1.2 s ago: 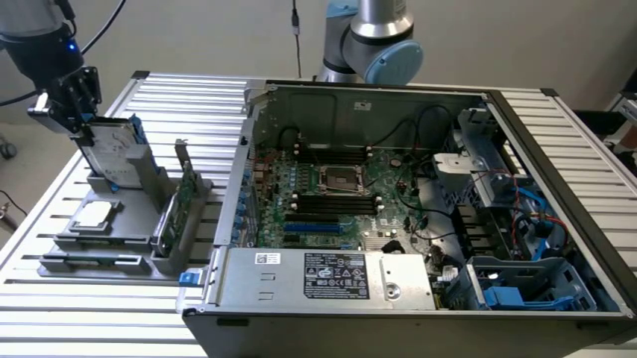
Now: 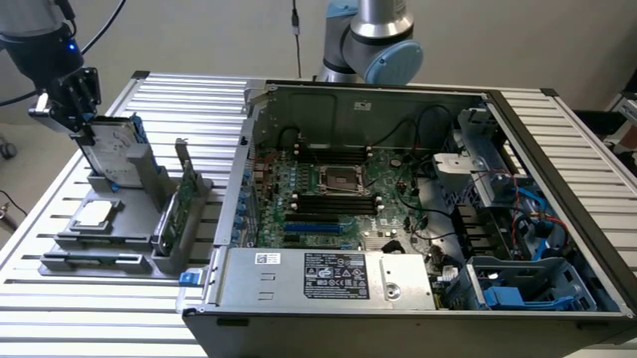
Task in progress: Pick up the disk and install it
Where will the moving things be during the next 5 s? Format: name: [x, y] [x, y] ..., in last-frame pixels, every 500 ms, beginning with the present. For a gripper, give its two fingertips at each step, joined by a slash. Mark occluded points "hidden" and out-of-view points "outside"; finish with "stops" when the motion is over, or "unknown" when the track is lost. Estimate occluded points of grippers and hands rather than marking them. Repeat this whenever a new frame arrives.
hard disk in blue caddy: [118, 154] [118, 154] [118, 154] [117, 152] [115, 148] [112, 142] [108, 136] [105, 129] [100, 119] [96, 107] [95, 94]
gripper: [99, 139]/[93, 148] [99, 139]/[93, 148] [99, 139]/[93, 148] [98, 137]/[92, 146] [95, 133]/[89, 142] [92, 128]/[86, 137] [89, 122]/[82, 131] [84, 114]/[78, 123] [79, 104]/[71, 113] [72, 92]/[65, 100] [71, 78]/[63, 87]

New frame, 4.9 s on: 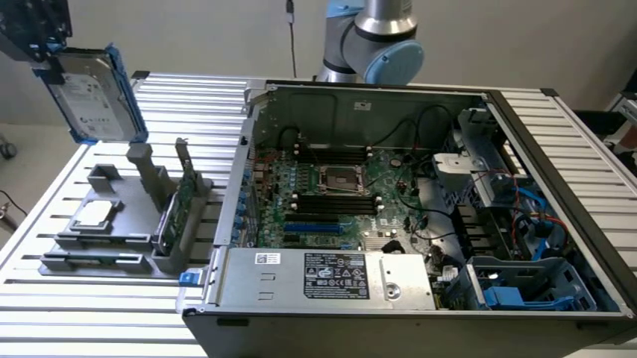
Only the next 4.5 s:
hard disk in blue caddy: [94, 96] [99, 84] [108, 73] [121, 66] [134, 58] [150, 53] [167, 51] [184, 48] [202, 45] [212, 44]
gripper: [70, 81]/[62, 90] [75, 67]/[67, 75] [84, 54]/[76, 62] [96, 45]/[89, 53] [111, 39]/[104, 47] [126, 35]/[120, 43] [143, 32]/[138, 40] [160, 30]/[155, 38] [177, 27]/[173, 35] [194, 25]/[191, 33]

